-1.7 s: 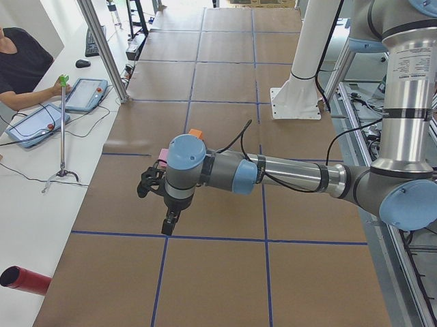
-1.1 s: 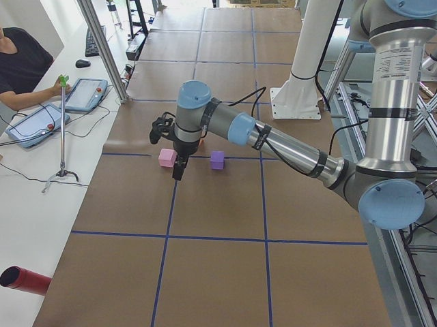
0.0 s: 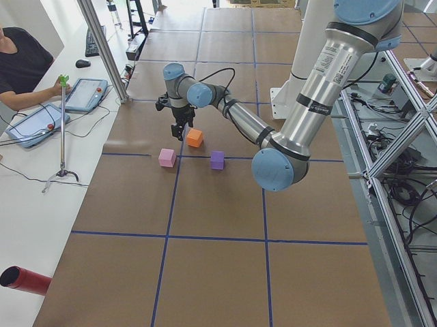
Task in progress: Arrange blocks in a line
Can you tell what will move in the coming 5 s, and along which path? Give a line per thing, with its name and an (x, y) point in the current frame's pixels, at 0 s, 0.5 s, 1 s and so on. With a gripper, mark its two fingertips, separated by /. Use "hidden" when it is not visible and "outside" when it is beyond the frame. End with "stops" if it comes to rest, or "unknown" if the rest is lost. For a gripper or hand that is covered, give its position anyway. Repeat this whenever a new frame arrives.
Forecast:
orange block: (195, 138) (195, 138) (195, 138) (195, 138) (195, 138) (195, 137) (196, 137) (194, 138) (189, 140) (184, 142) (182, 145)
robot's left gripper: (181, 141)/(191, 129) (188, 143)/(196, 130) (190, 144)/(197, 131) (193, 142)/(200, 130) (194, 145)/(200, 132) (193, 146)/(199, 133) (194, 144)/(200, 132) (196, 142)/(200, 133) (192, 131)/(196, 123) (181, 136)/(187, 128) (181, 154)/(187, 145)

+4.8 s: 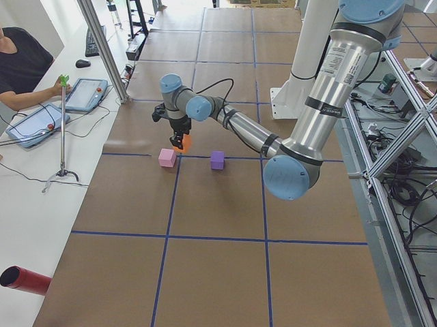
orange block: (182, 143) (183, 149) (184, 154) (186, 158) (187, 158) stops
robot's left gripper: (181, 149)/(187, 140) (182, 159)/(186, 149) (186, 160)/(190, 151) (186, 164)/(189, 155) (188, 164)/(191, 154) (190, 164)/(192, 155) (190, 165)/(193, 155) (189, 166)/(193, 151) (189, 161)/(193, 145) (180, 153)/(183, 137) (155, 172)/(165, 154)

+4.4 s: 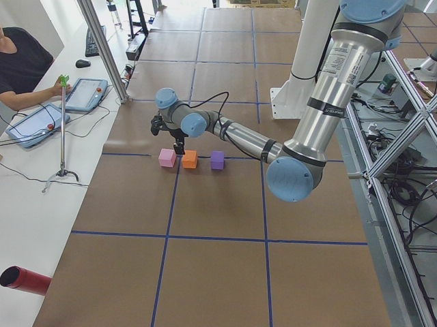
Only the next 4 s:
robot's left gripper: (183, 154)/(186, 138) (159, 163)/(168, 145) (155, 217)/(169, 196) (163, 241)/(177, 218) (163, 239)/(176, 215) (162, 232)/(172, 208) (165, 236)/(174, 211) (179, 247)/(187, 222) (180, 244)/(189, 219)

